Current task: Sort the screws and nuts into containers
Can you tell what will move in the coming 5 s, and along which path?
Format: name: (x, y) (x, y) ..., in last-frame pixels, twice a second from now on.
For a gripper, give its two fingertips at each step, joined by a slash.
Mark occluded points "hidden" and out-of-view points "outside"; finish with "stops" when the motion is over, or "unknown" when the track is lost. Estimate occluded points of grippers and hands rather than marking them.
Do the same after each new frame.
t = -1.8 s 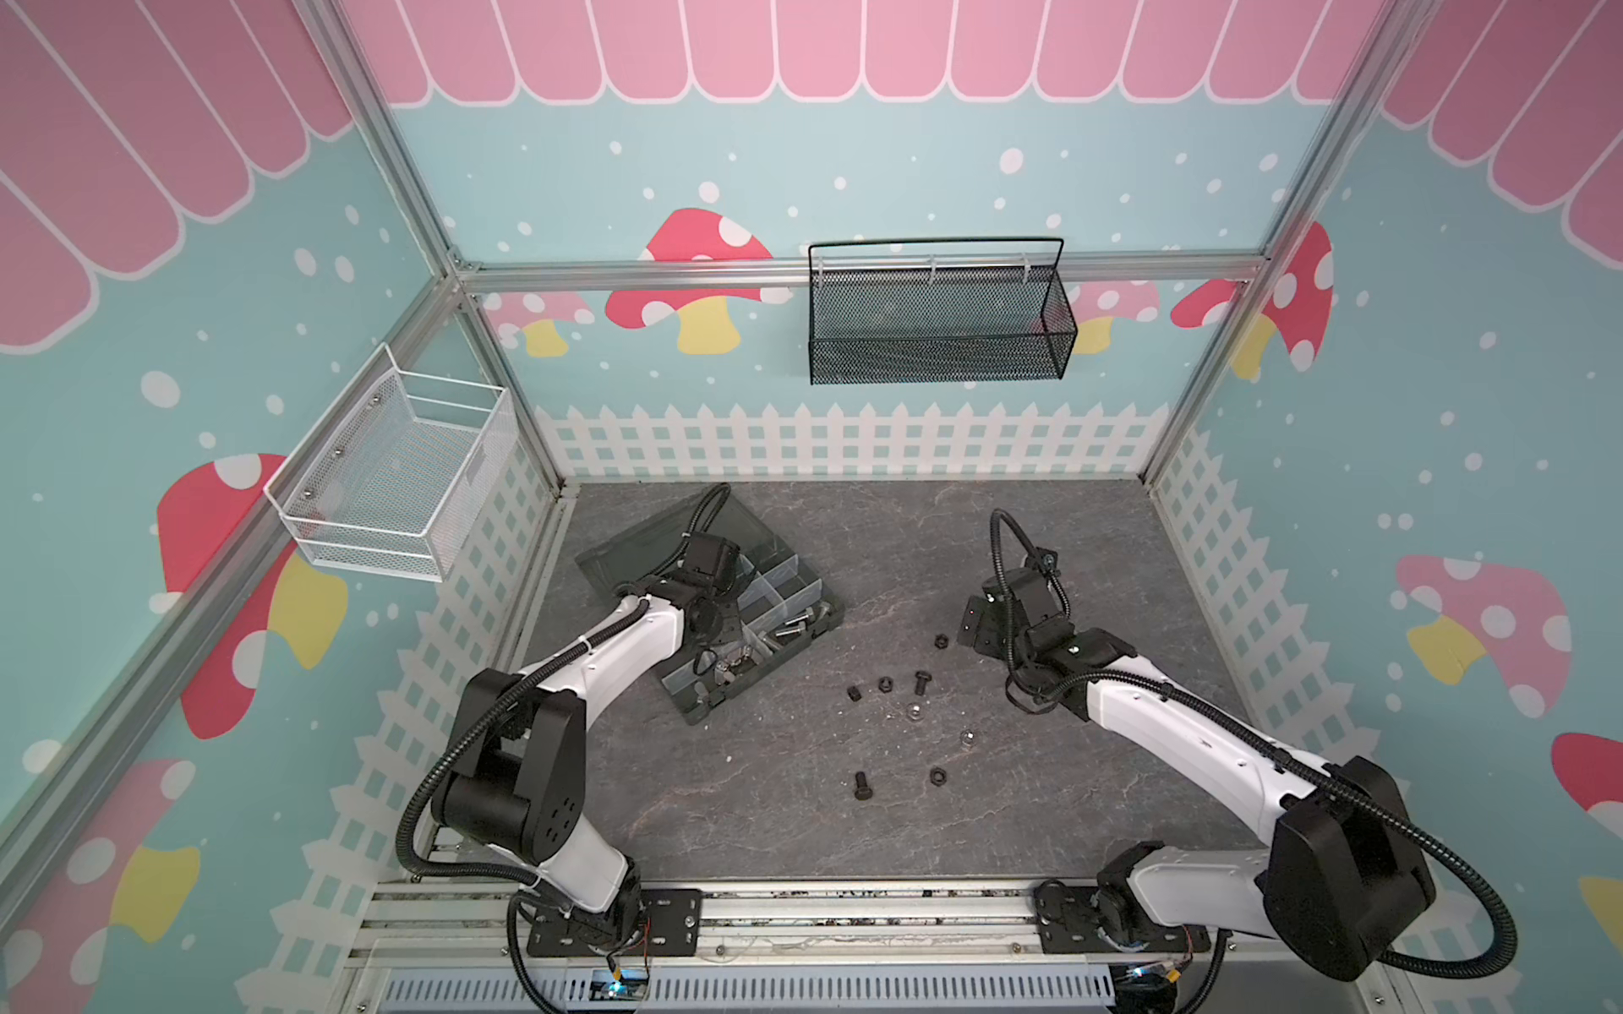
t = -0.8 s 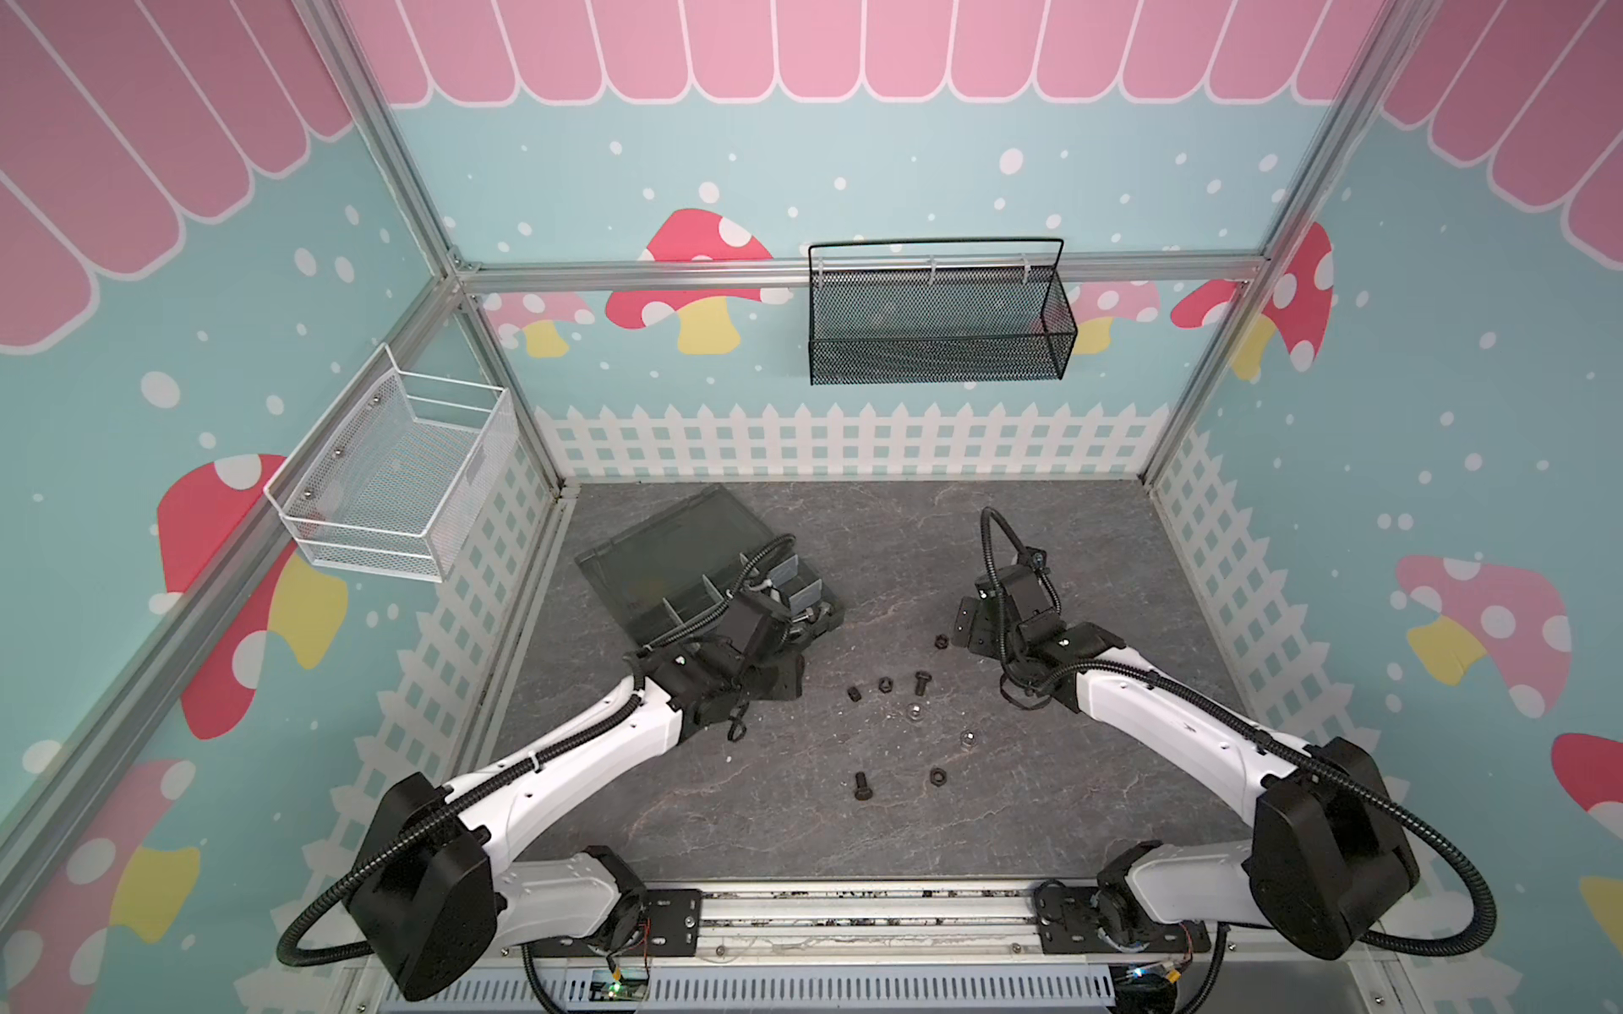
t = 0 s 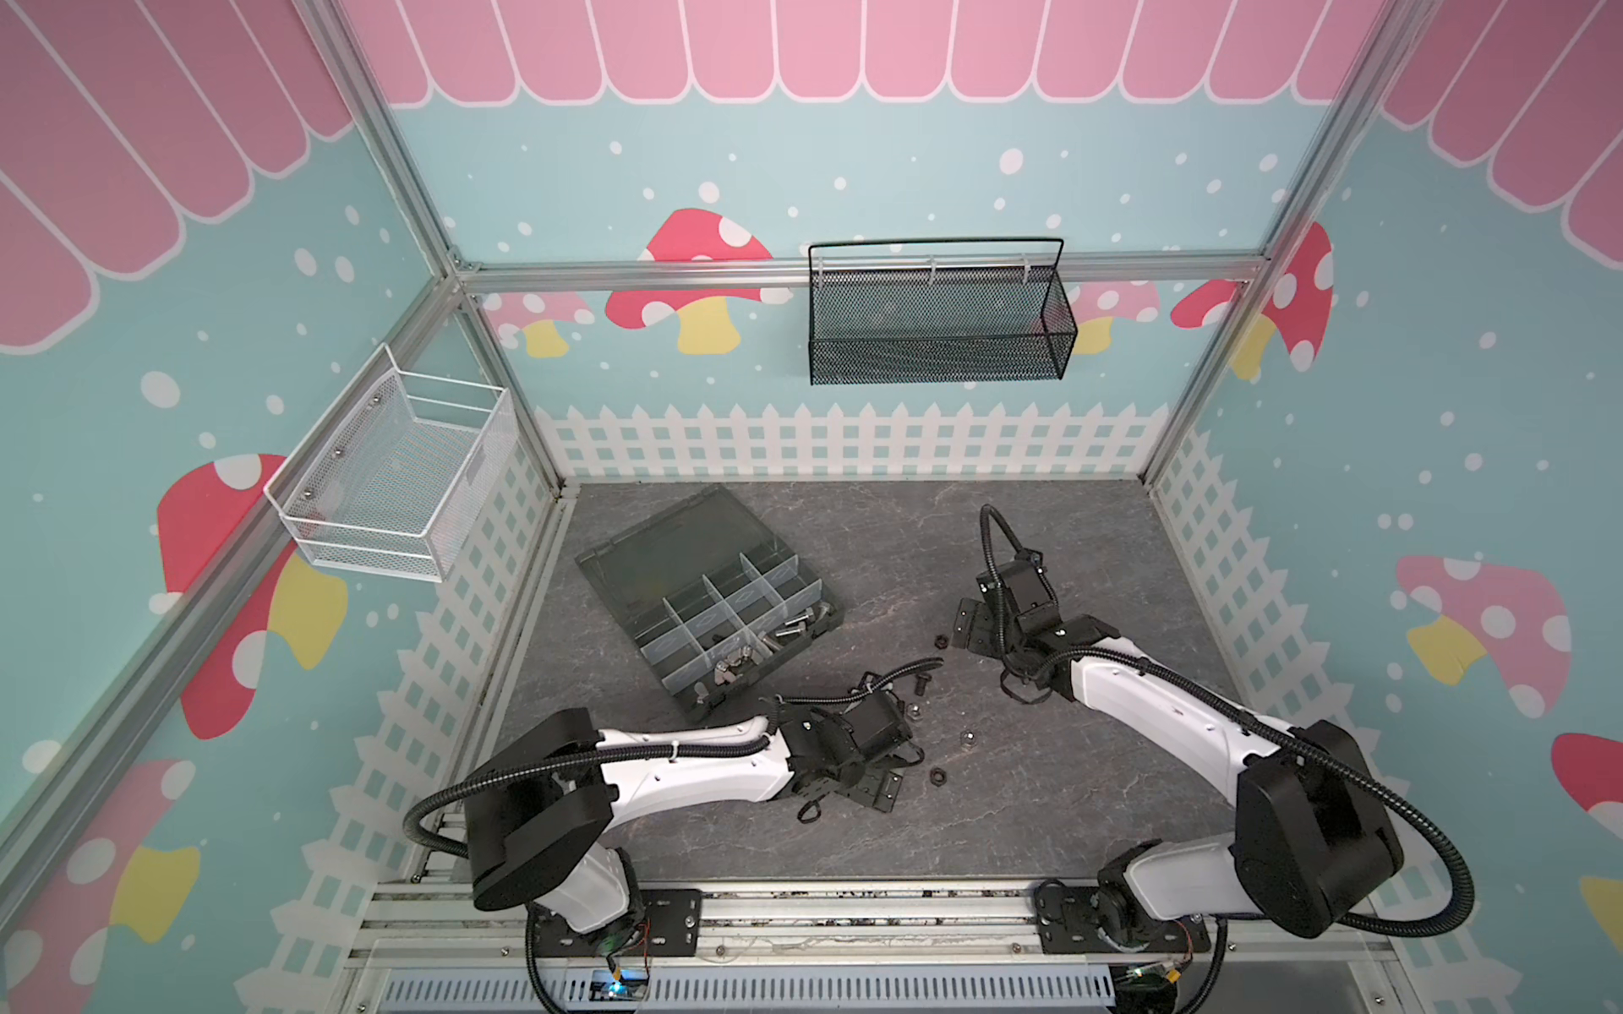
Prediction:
left gripper: (893, 786)/(877, 809) (877, 791)/(860, 807) (866, 793)/(852, 804) (859, 783)/(849, 791) (808, 729)/(805, 732) (733, 660)/(742, 658) (702, 636)/(713, 636) (702, 631)/(718, 629) (698, 635)/(713, 648) (694, 640)/(710, 666) (692, 647)/(708, 673)
right gripper: (964, 619)/(959, 644) (967, 617)/(962, 642) (970, 616)/(965, 641) (971, 616)/(966, 641) (969, 613)/(964, 638) (961, 605)/(957, 631) (948, 598)/(946, 624) (936, 603)/(936, 629) (923, 624)/(925, 650) (913, 644)/(916, 669) (913, 656)/(917, 680)

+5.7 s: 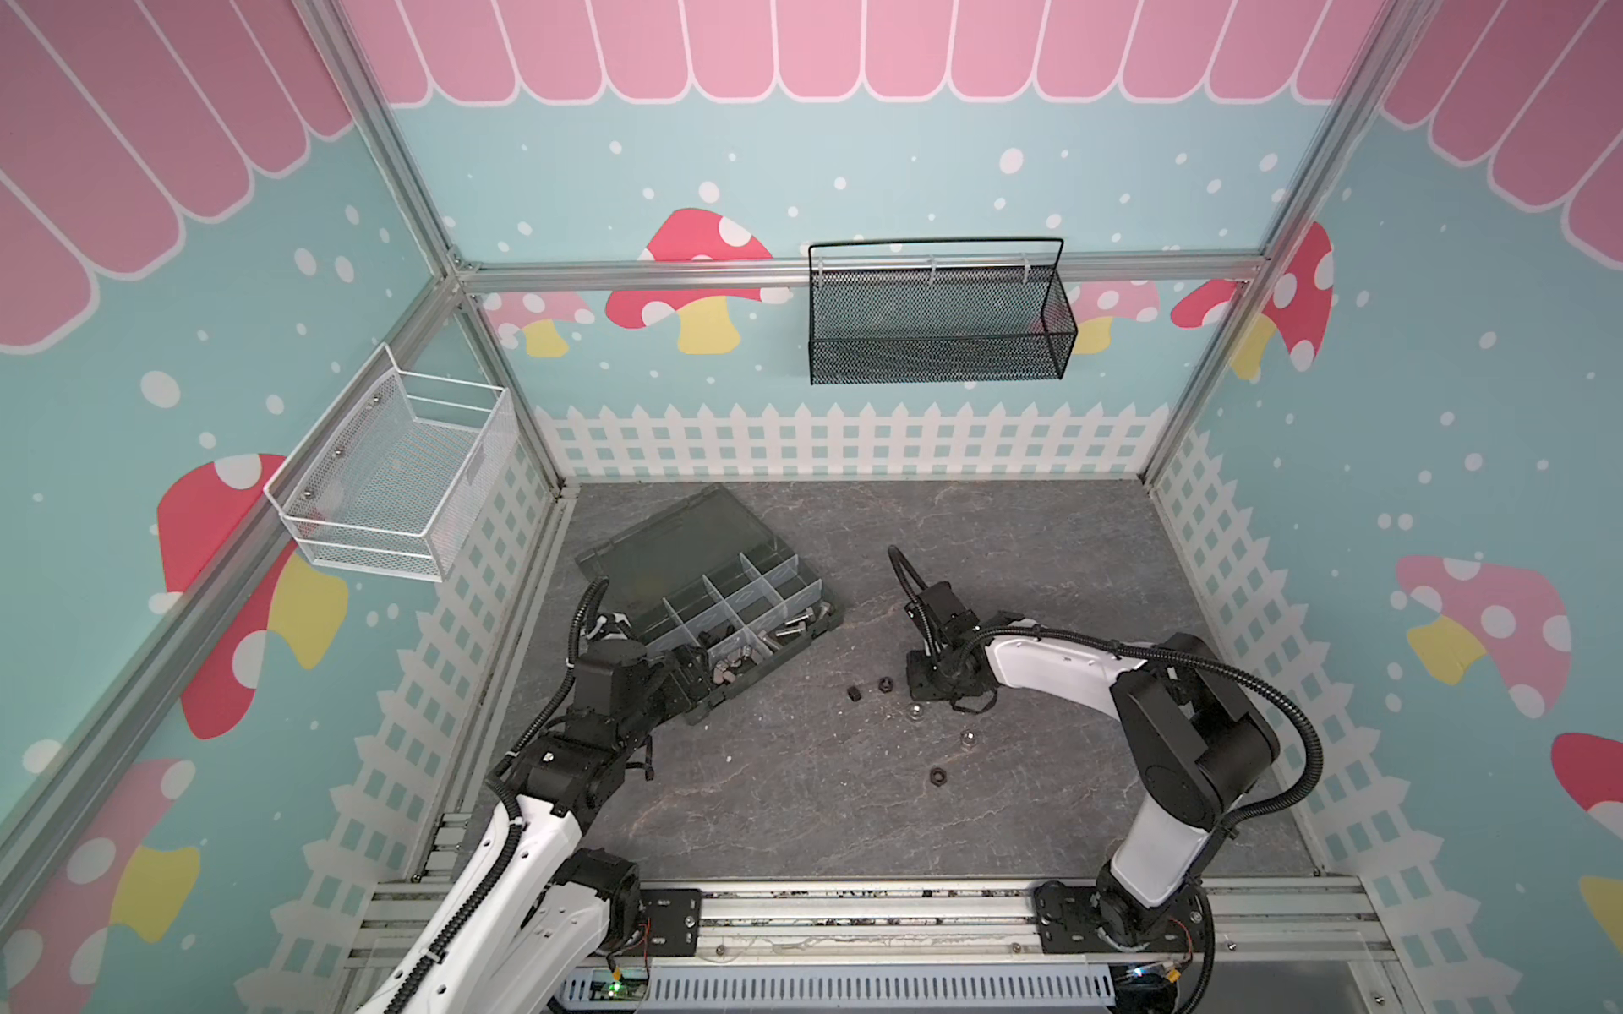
left gripper: (690, 657)/(705, 682) (687, 657)/(703, 682) (675, 668)/(691, 696) (659, 679)/(676, 707) (654, 684)/(672, 712) (655, 684)/(673, 712) (656, 684)/(674, 712) (657, 684)/(674, 712) (666, 680)/(683, 708) stops
right gripper: (913, 672)/(918, 695) (897, 651)/(899, 667) (818, 645)/(825, 658) (750, 638)/(757, 651) (718, 633)/(726, 645) (741, 631)/(749, 644) (780, 630)/(789, 644) (819, 629)/(829, 644) (924, 621)/(929, 639) (997, 618)/(999, 640) (997, 625)/(1001, 646)

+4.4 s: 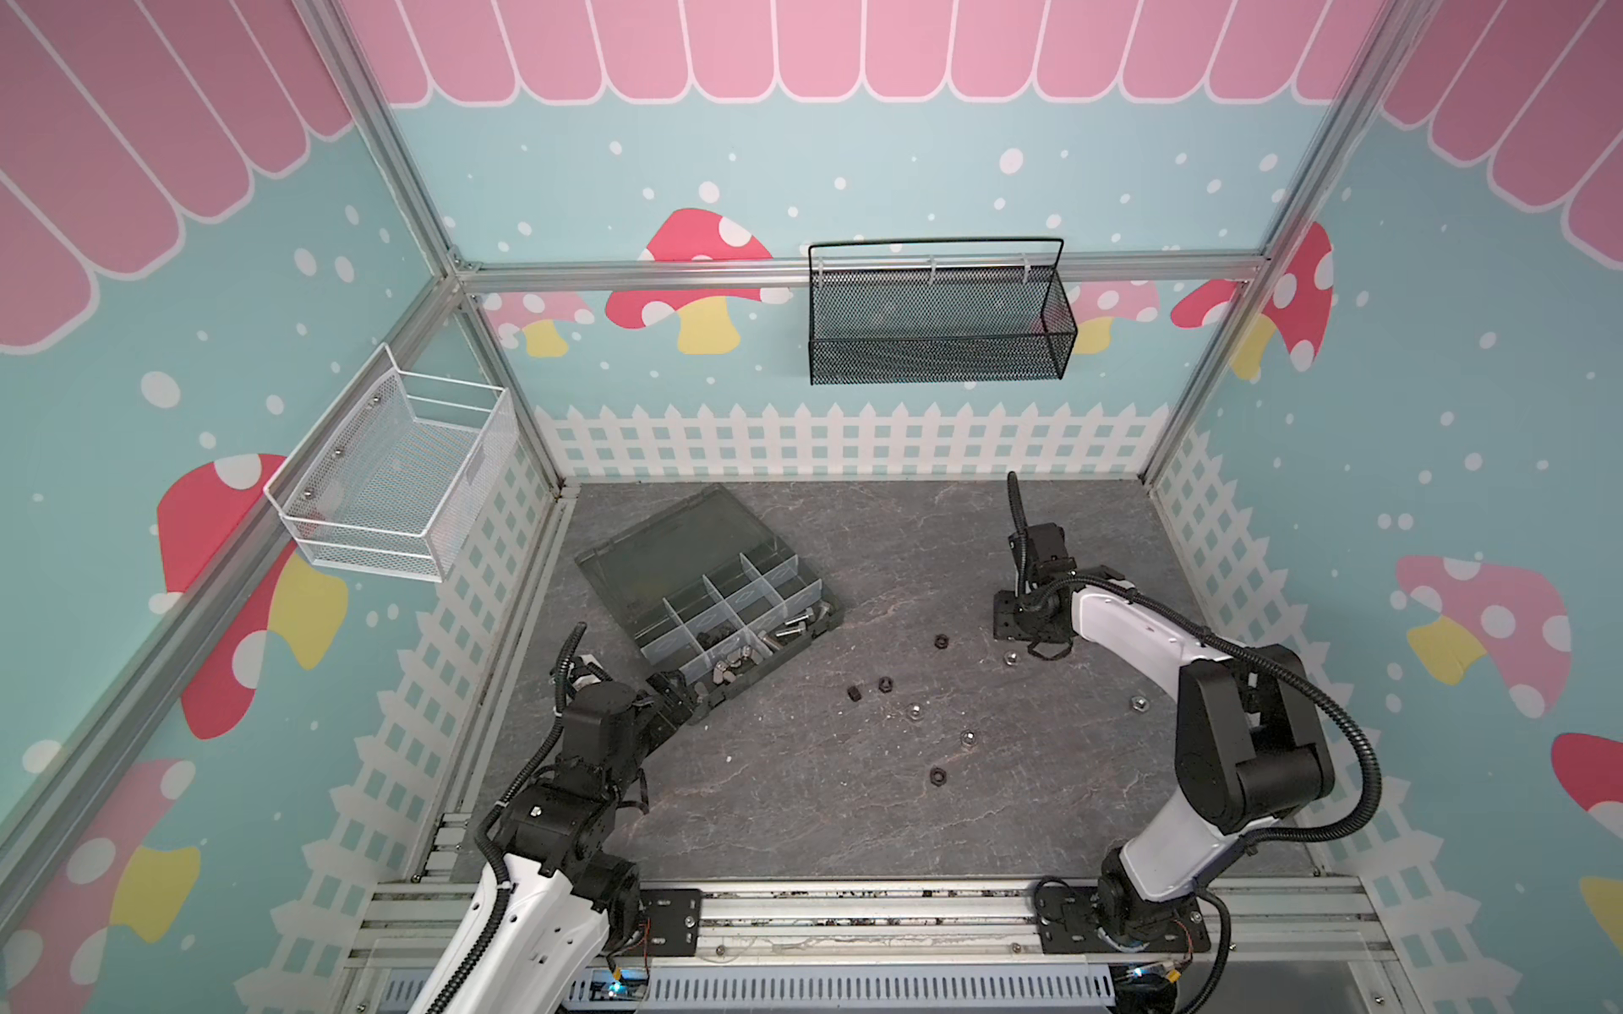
right gripper: (997, 616)/(999, 639) (997, 624)/(1001, 645) (997, 629)/(1002, 649) (995, 625)/(998, 642) (993, 625)/(997, 639) (991, 627)/(997, 639) (991, 633)/(997, 643) (929, 615)/(934, 625) (838, 605)/(844, 615) (761, 603)/(768, 613) (755, 603)/(763, 615)

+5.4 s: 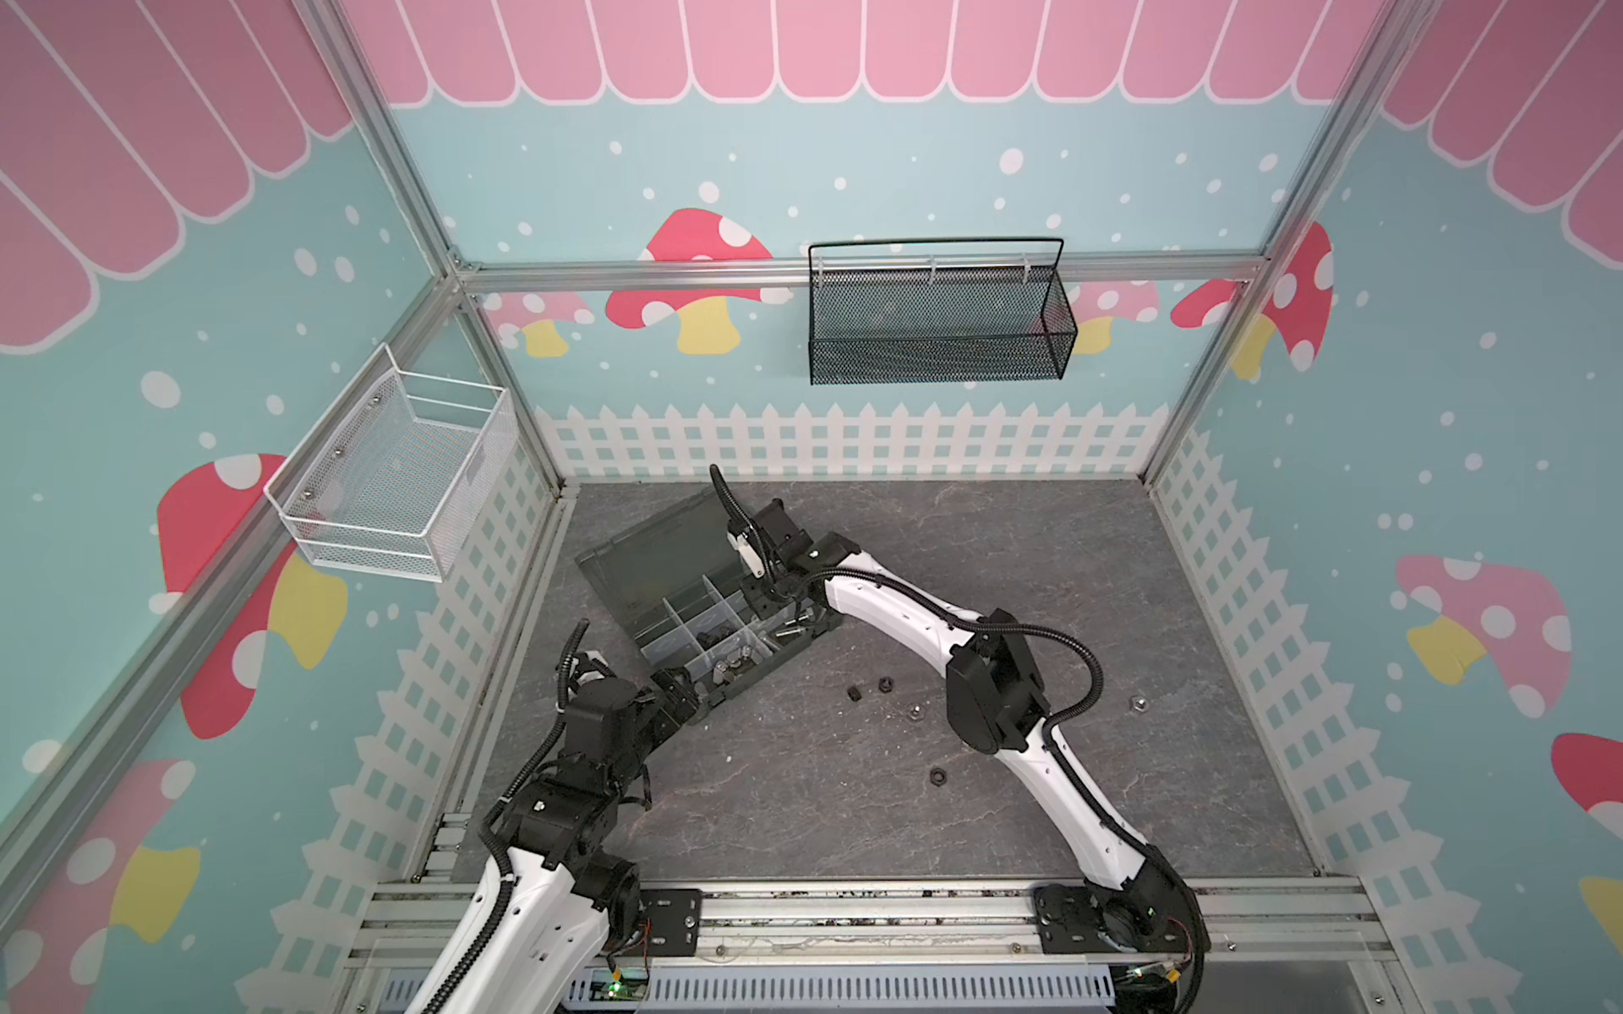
right gripper: (753, 603)/(763, 619) (863, 617)/(870, 635) (960, 632)/(965, 653) (997, 645)/(1000, 667) (999, 649)/(1004, 668) (997, 650)/(1002, 664) (997, 653)/(1002, 664) (982, 660)/(987, 670) (883, 637)/(890, 647) (789, 618)/(797, 628) (754, 617)/(761, 627)

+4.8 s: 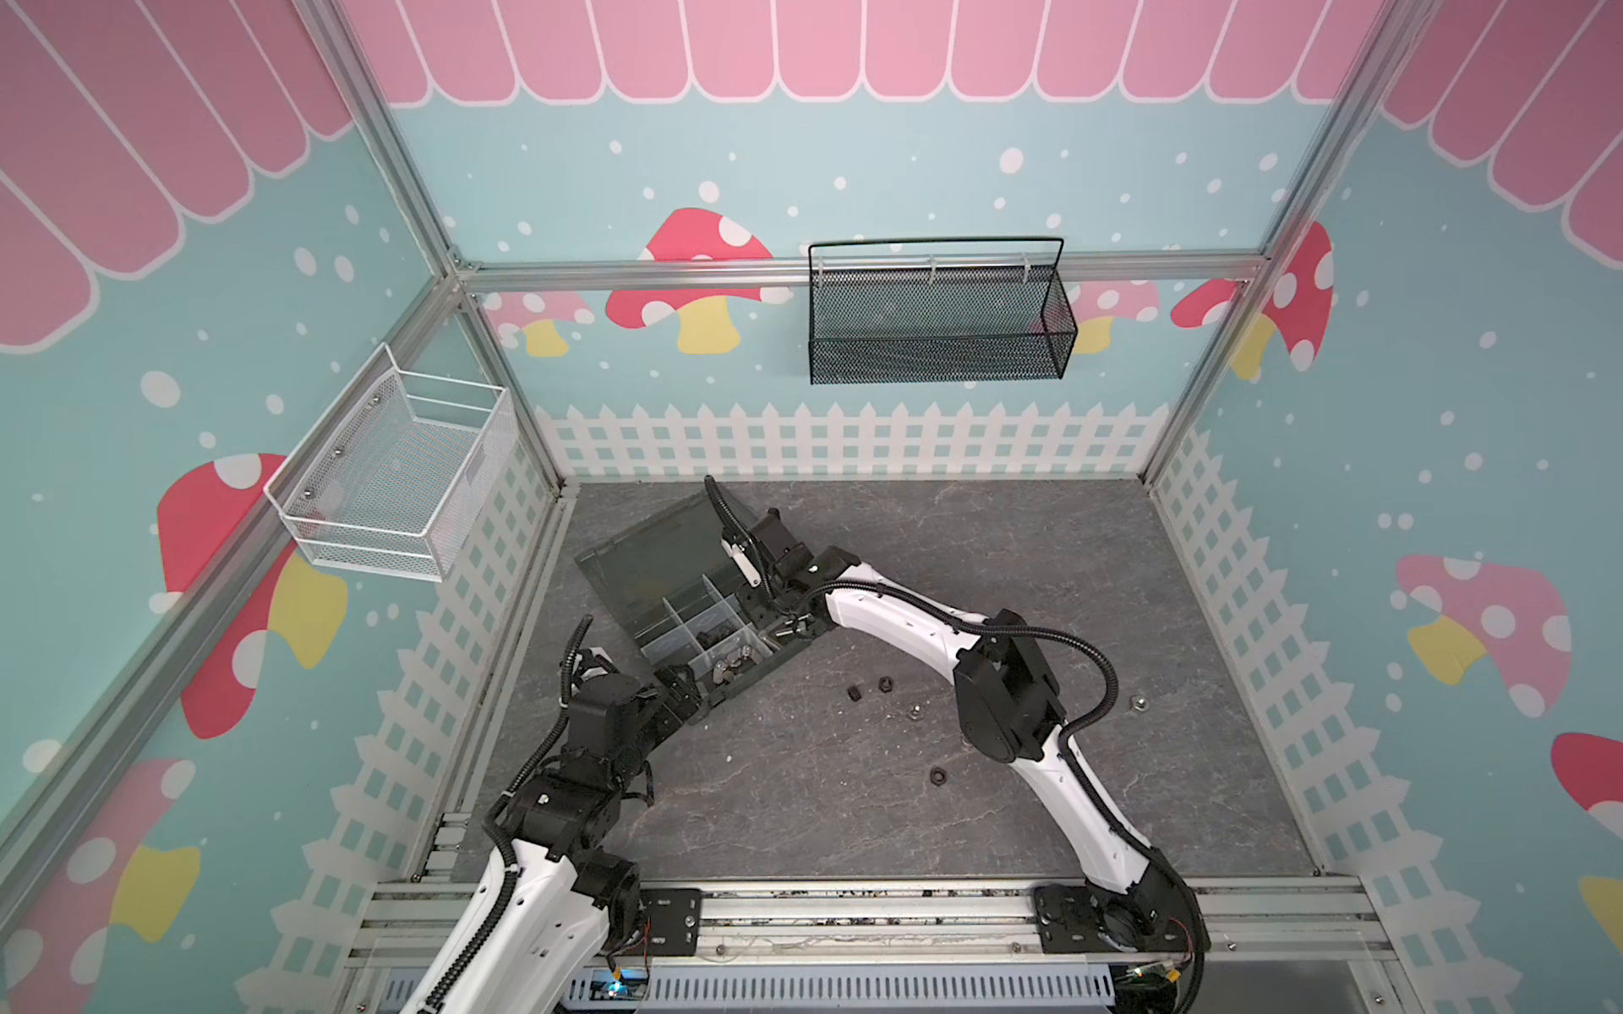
left gripper: (680, 672)/(697, 702) (680, 672)/(697, 702) (681, 671)/(698, 702) (686, 669)/(701, 700) (694, 668)/(706, 699) (700, 664)/(711, 695) stops
right gripper: (756, 616)/(763, 626) (751, 619)/(758, 629) (772, 611)/(783, 628) (891, 600)/(900, 621) (986, 631)/(995, 656) (1047, 657)/(1061, 681) (1109, 682)/(1128, 705) (1121, 684)/(1139, 705) (1123, 682)/(1139, 702) (1123, 684)/(1136, 702) (1108, 689)/(1116, 702)

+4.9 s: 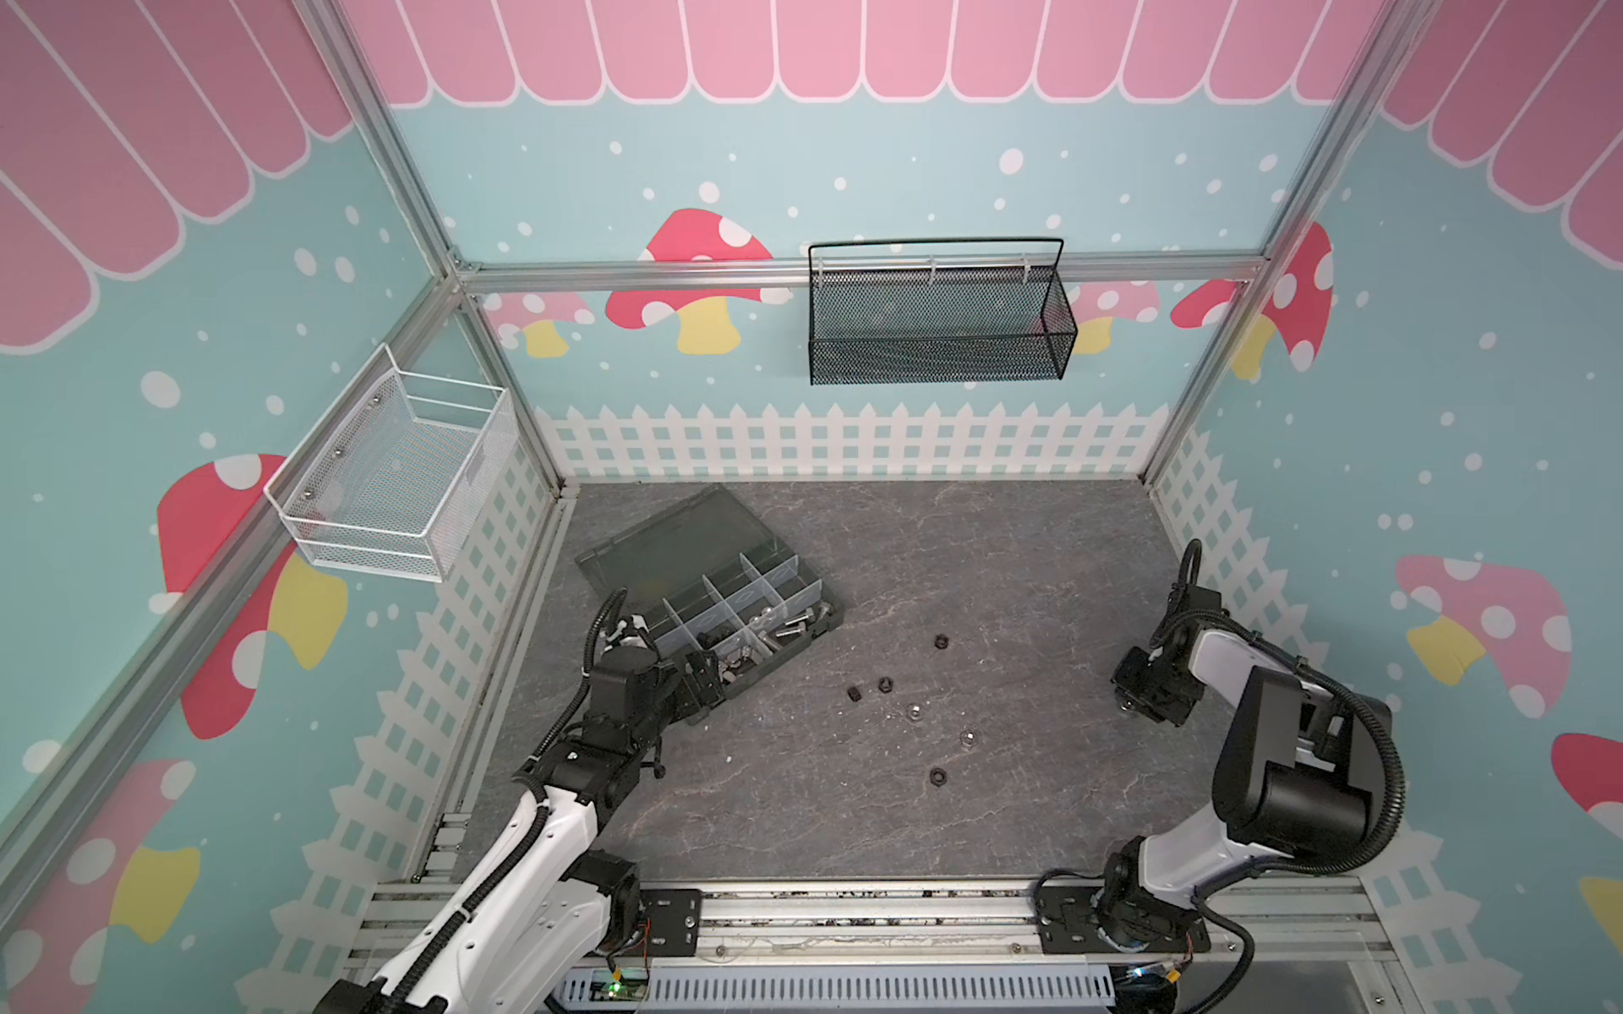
silver nut: (1126, 702) (1047, 682) hidden hidden hidden hidden hidden (753, 608) stops
right gripper: (1118, 692)/(1126, 705) (1042, 672)/(1050, 684) (969, 631)/(974, 644) (827, 581)/(832, 593) (784, 573)/(791, 586) (761, 590)/(768, 603) (782, 595)/(791, 610) (826, 593)/(835, 613) (877, 640)/(887, 660) (919, 686)/(928, 708) (959, 730)/(966, 753)

